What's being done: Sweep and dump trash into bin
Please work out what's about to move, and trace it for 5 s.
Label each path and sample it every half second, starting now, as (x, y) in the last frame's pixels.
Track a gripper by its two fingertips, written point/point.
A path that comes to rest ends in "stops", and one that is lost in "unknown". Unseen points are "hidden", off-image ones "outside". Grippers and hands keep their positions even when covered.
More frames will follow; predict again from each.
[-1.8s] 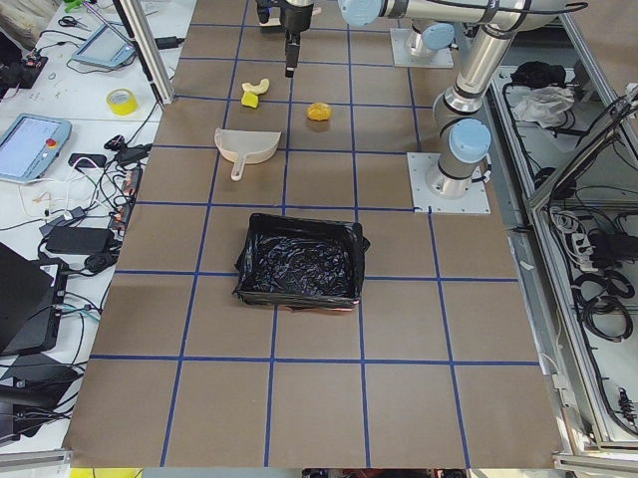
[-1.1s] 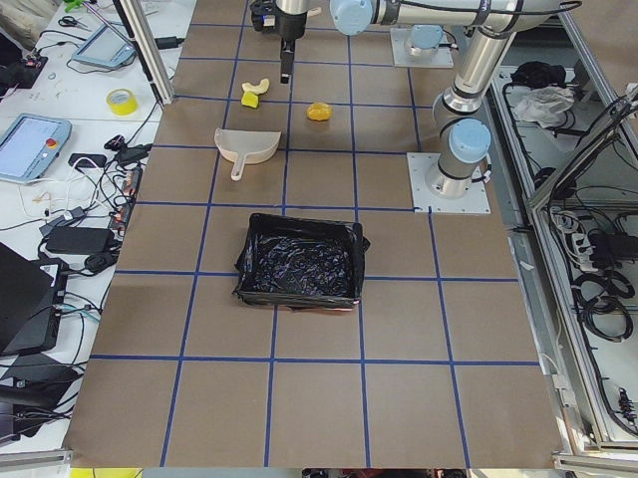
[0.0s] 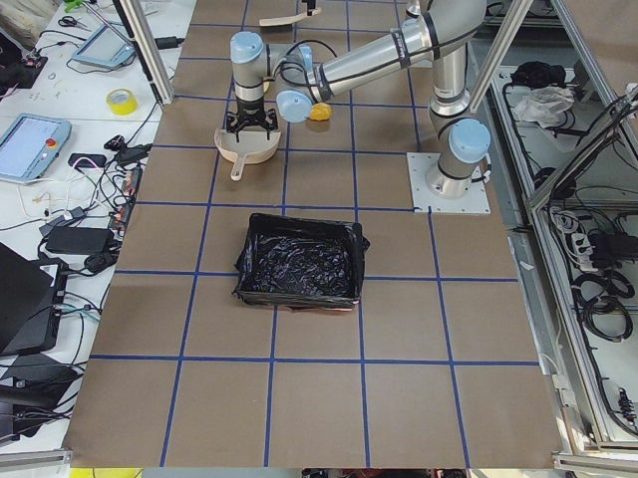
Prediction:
beige hand brush with black bristles: (285, 21) (285, 21) (285, 21) (284, 17) (282, 13) (280, 8) (279, 19) (280, 34) (280, 49) (279, 63) (278, 77)
robot's left gripper: (240, 140)/(268, 138) (229, 157)/(256, 160) (230, 163)/(256, 166) (230, 166)/(256, 169) (232, 169)/(250, 171) (236, 170)/(245, 171) stops
robot's right gripper: (309, 17)/(304, 4) (309, 20)/(305, 8) (311, 21)/(307, 12) (310, 21)/(308, 15) (308, 19)/(307, 15) (306, 8)/(305, 5) (307, 19)/(306, 16) (308, 41)/(308, 38) (307, 51)/(307, 48) (305, 66)/(306, 62) (303, 79)/(304, 75)

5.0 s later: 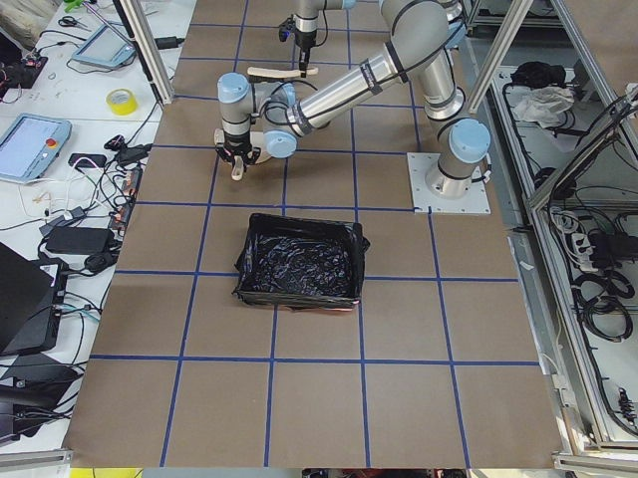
beige hand brush with black bristles: (278, 76) (278, 87) (278, 97) (279, 107) (279, 117) (280, 120) (271, 115) (254, 105) (242, 99) (244, 105) (249, 105)
robot's right gripper: (303, 78)/(304, 74) (303, 92)/(304, 88) (300, 101)/(302, 98) (297, 114)/(298, 111) (298, 129)/(300, 126) (301, 137)/(303, 134) (299, 117)/(301, 114) (280, 96)/(280, 92) (267, 98)/(267, 93) (269, 108)/(270, 104) (277, 116)/(279, 112)

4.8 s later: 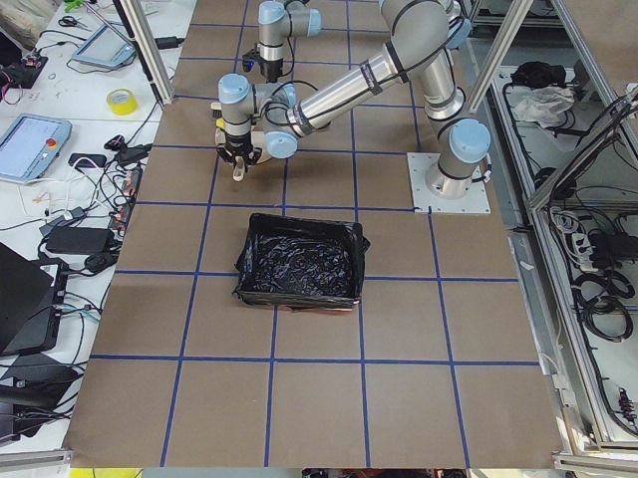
beige dustpan: (246, 148) (246, 148) (246, 148) (246, 146) (246, 139) (255, 134) (284, 134) (313, 134) (320, 139) (319, 143) (318, 146)
beige hand brush with black bristles: (245, 109) (255, 99) (265, 86) (275, 71) (285, 72) (294, 75) (305, 81) (315, 87) (323, 95) (327, 103) (328, 108)
yellow sponge piece: (223, 124) (224, 128) (224, 130) (224, 127) (224, 119) (233, 113) (262, 114) (290, 114) (298, 119) (297, 124) (296, 129)
robot's left gripper: (236, 170)/(246, 171) (236, 170)/(246, 171) (236, 169)/(245, 170) (236, 166)/(245, 167) (237, 160)/(246, 161) (255, 159)/(264, 159) (284, 158)/(293, 159) (307, 160)/(316, 161) (312, 165)/(321, 166) (310, 169)/(319, 170) (310, 171)/(319, 172)
robot's right gripper: (275, 114)/(276, 111) (282, 105)/(284, 102) (296, 75)/(297, 71) (314, 69)/(314, 65) (316, 72)/(317, 68) (325, 74)/(325, 70) (331, 78)/(332, 74) (341, 88)/(341, 84) (348, 98)/(349, 93) (349, 109)/(351, 105) (351, 114)/(353, 110)

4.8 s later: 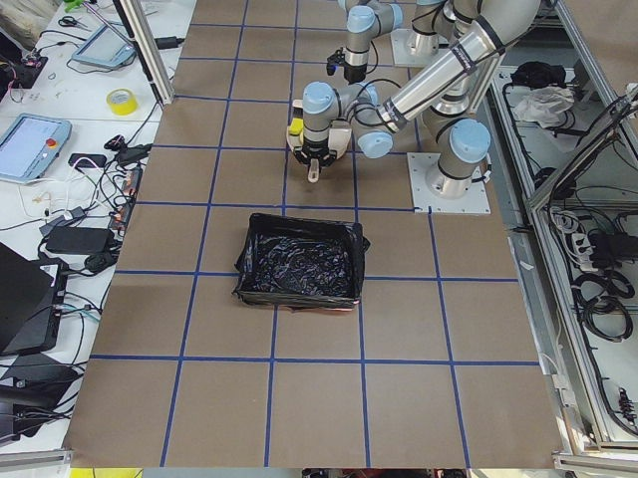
beige dustpan: (318, 145) (317, 146) (316, 146) (309, 143) (302, 140) (297, 143) (292, 152) (306, 201) (309, 235) (310, 267) (280, 248)
beige hand brush with black bristles: (328, 108) (327, 110) (325, 111) (311, 96) (297, 81) (280, 57) (262, 27) (271, 13) (275, 15) (278, 20) (278, 20)
yellow sponge piece: (296, 127) (296, 131) (295, 134) (287, 132) (280, 129) (273, 133) (267, 140) (277, 189) (283, 221) (289, 249) (280, 267)
orange potato-shaped lump: hidden hidden hidden hidden (305, 142) (304, 147) (302, 156) hidden hidden (325, 244) (326, 247)
robot's left gripper: (310, 171)/(319, 172) (309, 172)/(318, 172) (308, 172)/(317, 172) (307, 171)/(316, 172) (299, 168)/(308, 169) (284, 167)/(295, 168) (285, 195)/(297, 196) (298, 234)/(311, 235) (299, 271)/(313, 271) (300, 288)/(315, 289) (271, 264)/(286, 266)
robot's right gripper: (351, 113)/(352, 109) (352, 116)/(354, 112) (350, 123)/(352, 120) (348, 123)/(350, 119) (332, 99)/(334, 95) (302, 59)/(303, 55) (287, 20)/(288, 17) (295, 11)/(296, 8) (301, 21)/(301, 18) stops

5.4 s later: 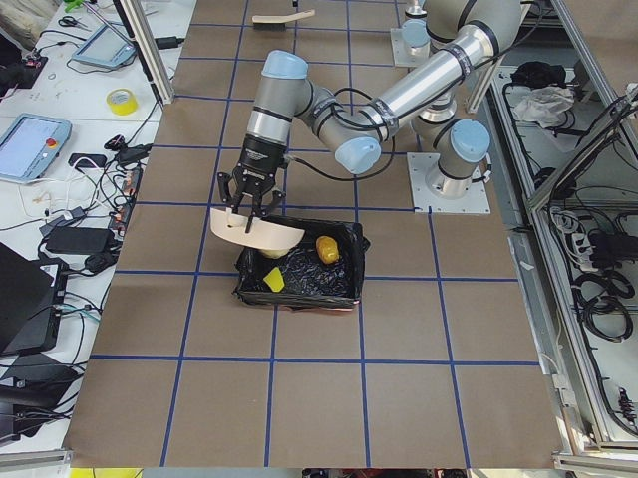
beige dustpan: (255, 230) (231, 176) (232, 159) (235, 147) (240, 148) (245, 149) stops
robot's left gripper: (233, 231)/(247, 235) (209, 185)/(222, 190) (210, 176)/(221, 179) (222, 171)/(232, 173) (228, 173)/(237, 175) (230, 172)/(240, 173) (225, 159)/(250, 161) (253, 123)/(280, 121) (297, 105)/(322, 93) (314, 99)/(330, 80) (309, 92)/(314, 71)
robot's right gripper: (295, 9)/(296, 2) outside outside outside outside stops

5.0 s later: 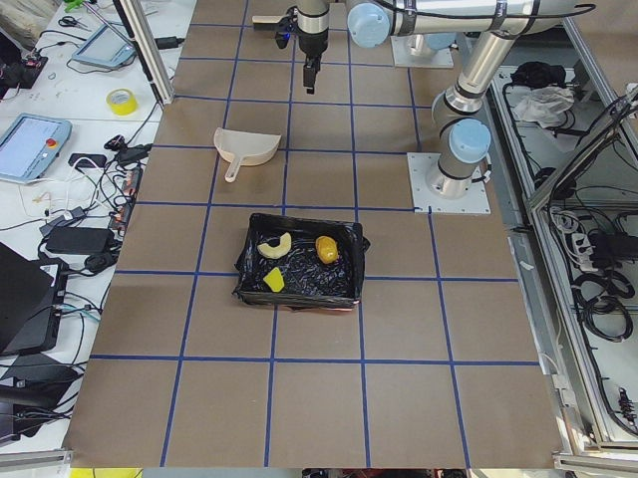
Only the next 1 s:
robot's left gripper: (310, 93)/(315, 72) (302, 82)/(306, 64) (299, 79)/(301, 60)

